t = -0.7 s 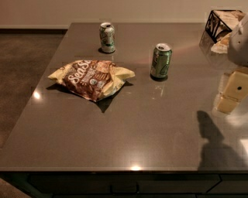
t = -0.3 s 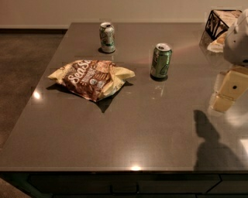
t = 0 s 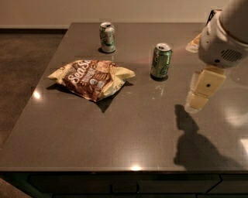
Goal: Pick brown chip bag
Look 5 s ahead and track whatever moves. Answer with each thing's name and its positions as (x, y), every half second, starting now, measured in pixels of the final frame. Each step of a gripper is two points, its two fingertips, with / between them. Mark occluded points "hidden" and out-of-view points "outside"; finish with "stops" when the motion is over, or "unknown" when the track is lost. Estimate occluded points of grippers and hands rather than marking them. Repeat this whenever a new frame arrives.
brown chip bag: (92, 79) (92, 79) (92, 79) (92, 79) (92, 79) (92, 79) (92, 79) (92, 79) (93, 75) (93, 70) (93, 62)
robot gripper with yellow fingers: (191, 111)/(188, 49) (155, 102)/(160, 48) (123, 98)/(134, 47) (98, 96)/(113, 48) (82, 94)/(99, 49) (77, 92)/(95, 52) (76, 89)/(95, 56) (77, 90)/(92, 63) (81, 86)/(91, 68) (84, 80)/(89, 70) (85, 72)/(89, 65)

